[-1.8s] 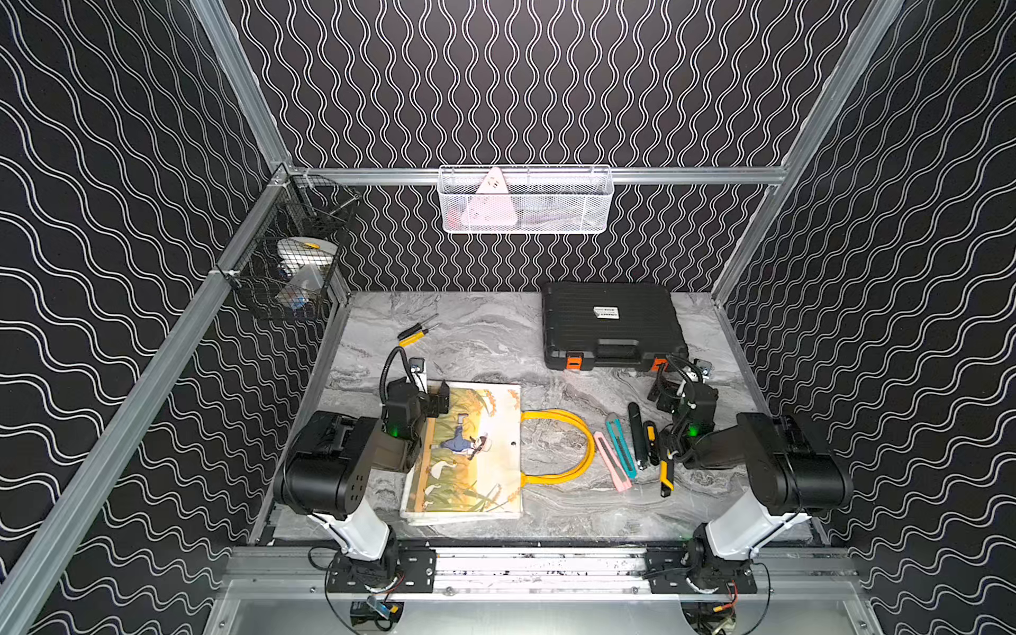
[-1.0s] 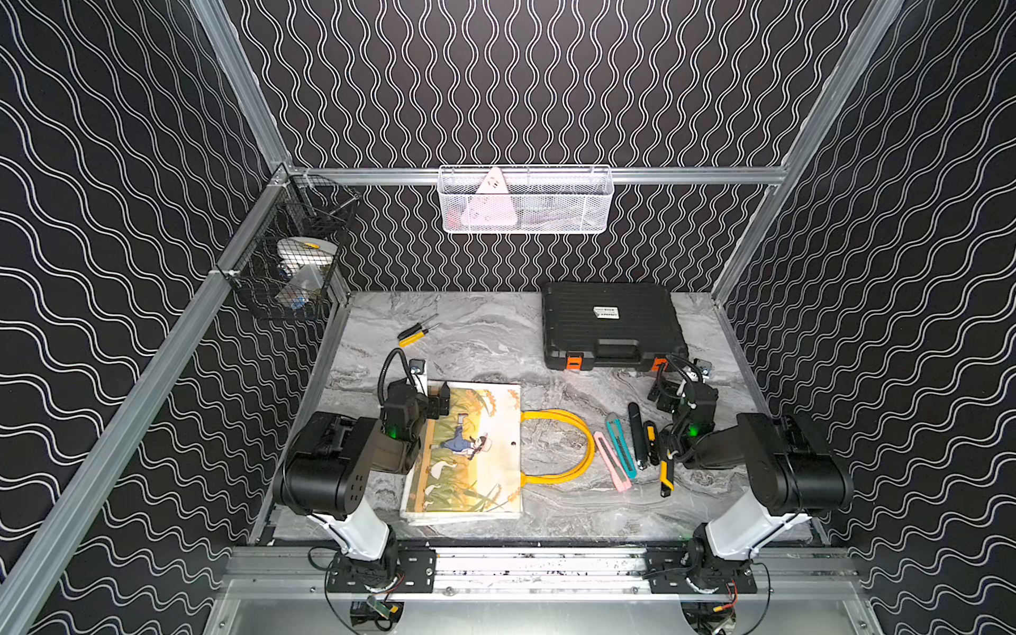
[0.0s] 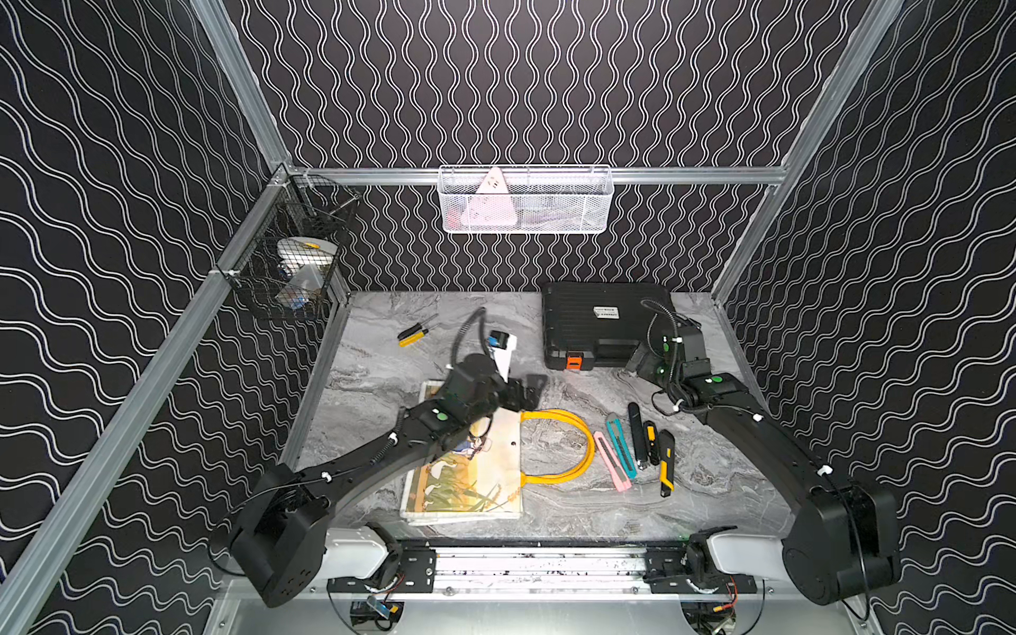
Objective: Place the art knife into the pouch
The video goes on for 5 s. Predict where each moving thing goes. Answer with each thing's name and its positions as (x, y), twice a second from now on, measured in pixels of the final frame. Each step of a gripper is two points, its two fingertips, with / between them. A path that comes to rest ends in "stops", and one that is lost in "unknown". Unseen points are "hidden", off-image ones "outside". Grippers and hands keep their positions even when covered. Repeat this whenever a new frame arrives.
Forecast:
white printed pouch with yellow handles: (472, 449) (472, 449) (472, 449) (472, 449) (474, 449) (492, 448) (503, 440) (504, 430) (506, 423) (506, 418) (506, 415)
robot's left gripper: (509, 369)/(545, 378) (566, 432)/(600, 453) (580, 444)/(603, 459) (582, 449)/(596, 458) (591, 454)/(592, 454) (584, 397)/(587, 399) (552, 364)/(555, 365) (555, 340)/(558, 342) (552, 327)/(555, 329) (547, 324)/(550, 326) (545, 320)/(549, 322)
robot's right gripper: (633, 354)/(669, 372) (677, 360)/(712, 387) (678, 367)/(712, 395) (674, 368)/(708, 396) (670, 368)/(704, 395) (651, 369)/(682, 392) (596, 369)/(623, 385) (552, 374)/(575, 384) (537, 393)/(555, 397) stops

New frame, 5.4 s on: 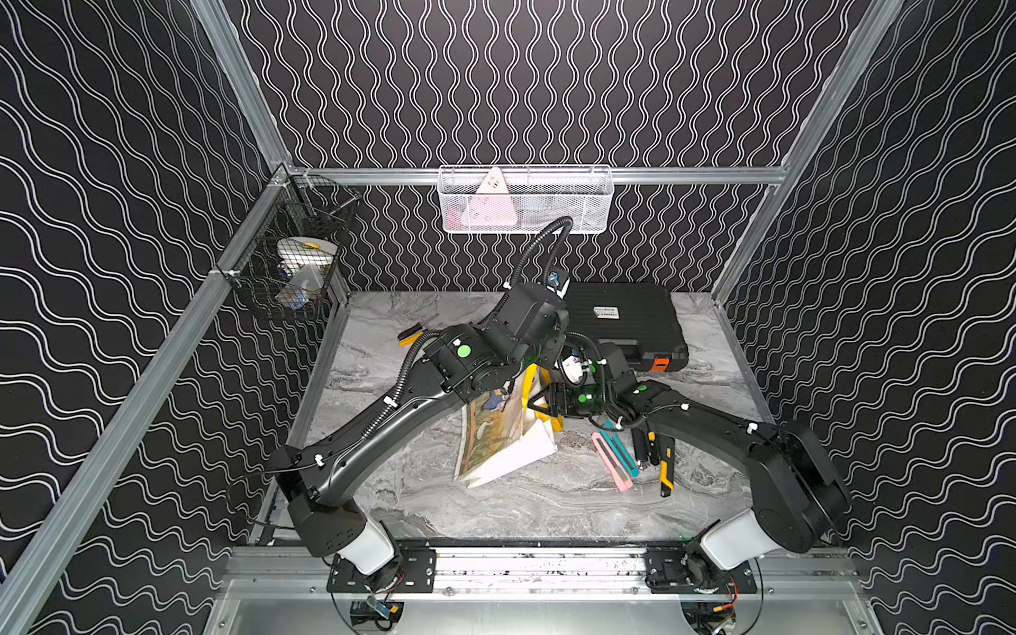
white printed pouch with yellow handles: (505, 413) (502, 390) (505, 375) (512, 378) (514, 379) (514, 379) (517, 379) (519, 379) (517, 384) (514, 394) (513, 394)
robot's left gripper: (545, 322)/(548, 324) (503, 309)/(506, 310) (382, 308)/(385, 307) (404, 359)/(407, 358) (415, 357)/(442, 341) (477, 367)/(504, 359) (486, 367)/(489, 367) (451, 369)/(453, 369) (460, 375)/(462, 376) (481, 382)/(483, 383) (480, 380)/(482, 380)
robot's right gripper: (528, 405)/(544, 407) (528, 402)/(529, 402) (543, 394)/(544, 394) (547, 381)/(548, 381) (536, 382)/(537, 382) (528, 384)/(529, 384) (541, 374)/(543, 374) (584, 368)/(585, 368) (571, 374)/(584, 373) (537, 352)/(558, 350) (502, 370)/(519, 369)

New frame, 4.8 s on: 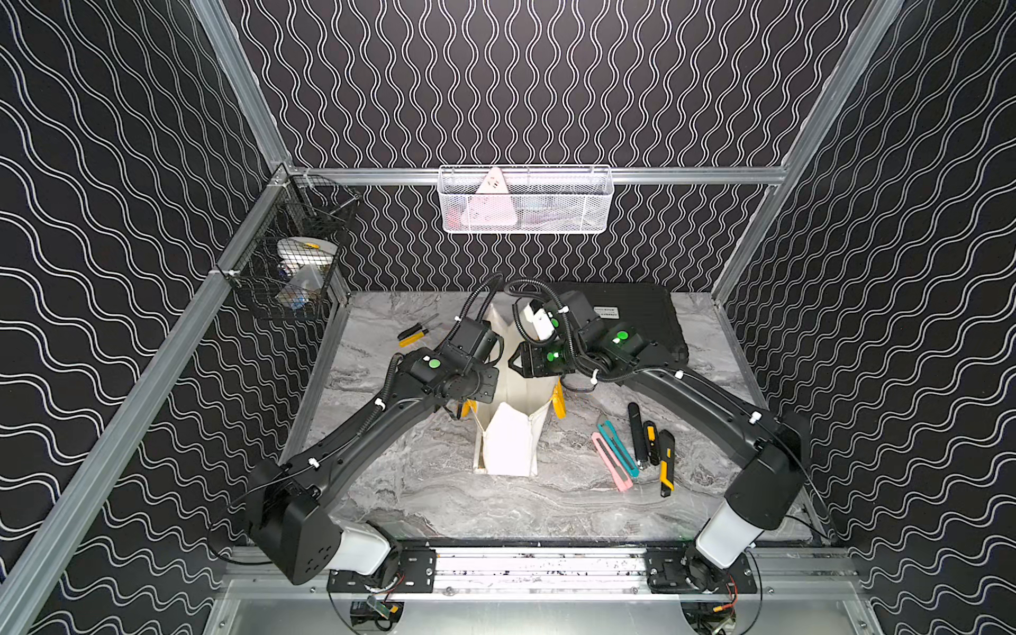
white printed pouch with yellow handles: (513, 394) (514, 394) (503, 391) (491, 384) (500, 387) (508, 386) (504, 378) stops
robot's left gripper: (480, 381)/(483, 381) (481, 377)/(483, 378) (475, 346)/(477, 346) (422, 339)/(424, 338) (442, 370)/(444, 370) (458, 368)/(460, 368) (444, 360)/(446, 360) stops
robot's right gripper: (510, 363)/(528, 362) (495, 389)/(511, 388) (497, 411)/(514, 409) (507, 409)/(525, 405) (507, 420)/(527, 410) (490, 395)/(524, 378) (533, 325)/(577, 317) (612, 399)/(655, 409) (638, 441)/(672, 458) (672, 453)/(690, 469) (660, 455)/(676, 470)

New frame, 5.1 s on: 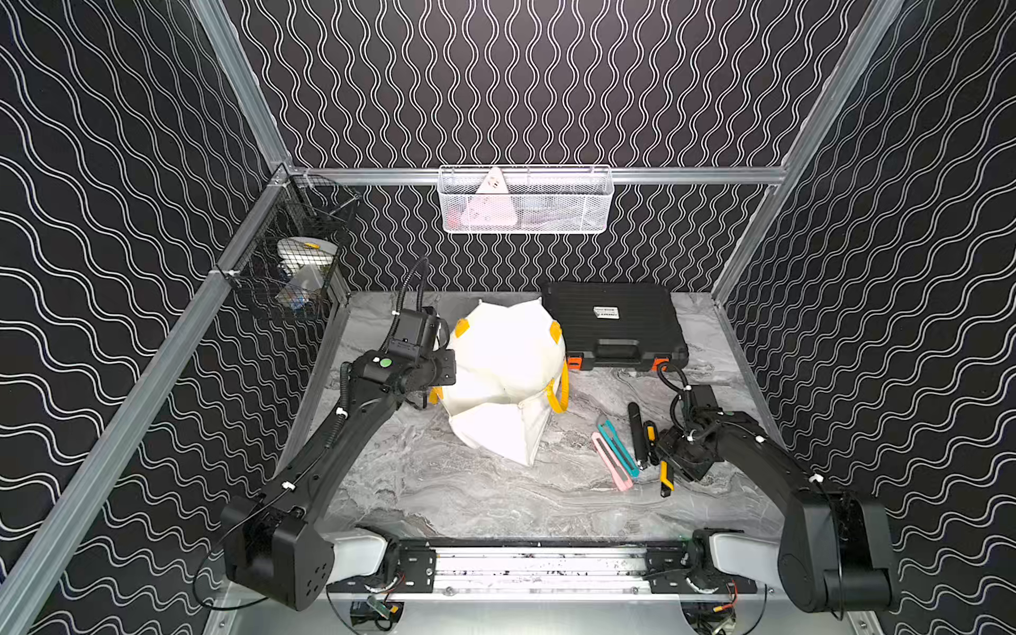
large yellow and black art knife: (667, 462) (670, 461) (670, 454) (664, 424) (615, 364) (547, 334) (511, 358) (511, 381) (511, 389) stops
robot's right gripper: (660, 456)/(676, 471) (661, 453)/(677, 468) (666, 457)/(674, 463) (666, 417)/(676, 425) (610, 345)/(621, 350) (532, 316)/(543, 320) (503, 359)/(514, 360) (506, 391)/(517, 392) (512, 395)/(523, 395) (495, 375)/(516, 376) (520, 336)/(543, 338)

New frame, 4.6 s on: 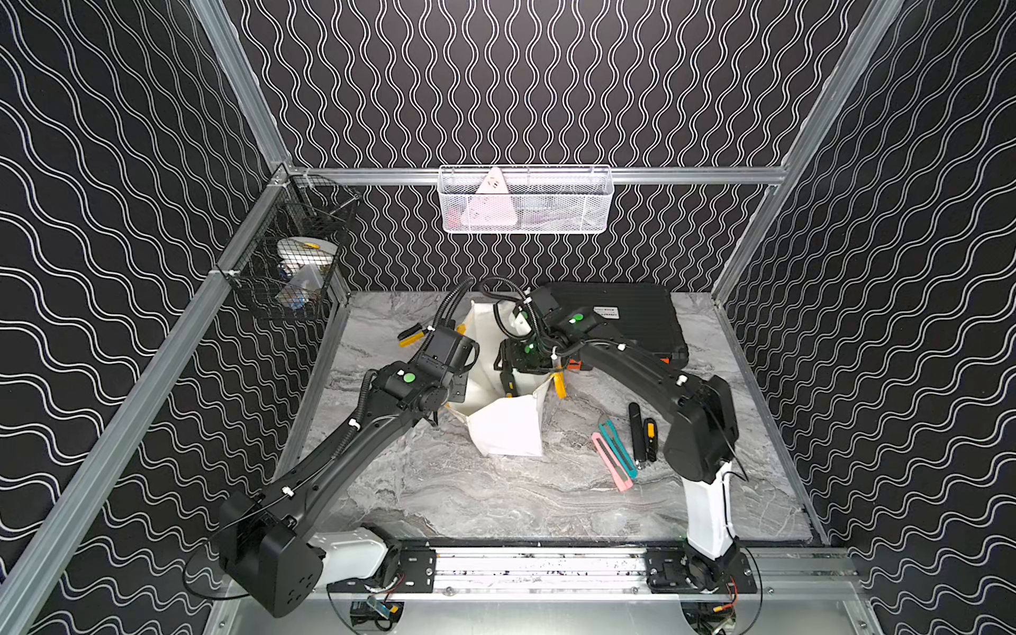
small black and yellow art knife: (651, 443) (651, 443) (651, 443) (651, 443) (651, 443) (652, 442) (654, 441) (654, 440) (647, 430) (623, 404) (592, 367)
robot's right gripper: (495, 367)/(516, 368) (545, 335)/(570, 339) (631, 416)/(655, 428) (652, 435)/(670, 449) (646, 436)/(664, 450) (645, 435)/(663, 447) (643, 435)/(660, 444) (648, 440)/(658, 444) (647, 424)/(659, 430) (611, 400)/(623, 405) (588, 362)/(600, 366)

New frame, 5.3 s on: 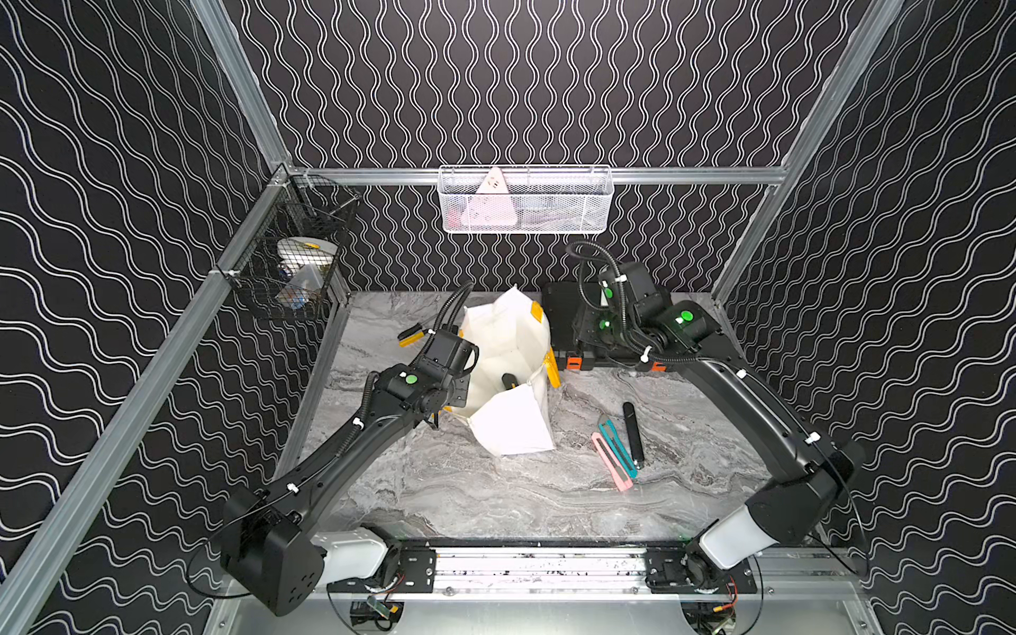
small black and yellow art knife: (578, 337) (527, 331) (503, 352) (502, 376) (499, 386) (506, 392) hidden hidden hidden hidden hidden
robot's left gripper: (446, 381)/(448, 382) (448, 381)/(450, 381) (447, 380)/(449, 381) (444, 370)/(446, 371) (444, 366)/(446, 366) (438, 369)/(440, 370) (422, 365)/(424, 365) (438, 374)/(440, 375) stops
robot's right gripper: (575, 324)/(588, 327) (518, 318)/(531, 319) (493, 347)/(504, 348) (491, 368)/(502, 369) (490, 388)/(501, 388) (512, 402)/(523, 401) (521, 407)/(532, 406) (511, 408)/(522, 407) (490, 387)/(514, 385) (502, 328)/(528, 328) (590, 335)/(618, 342)

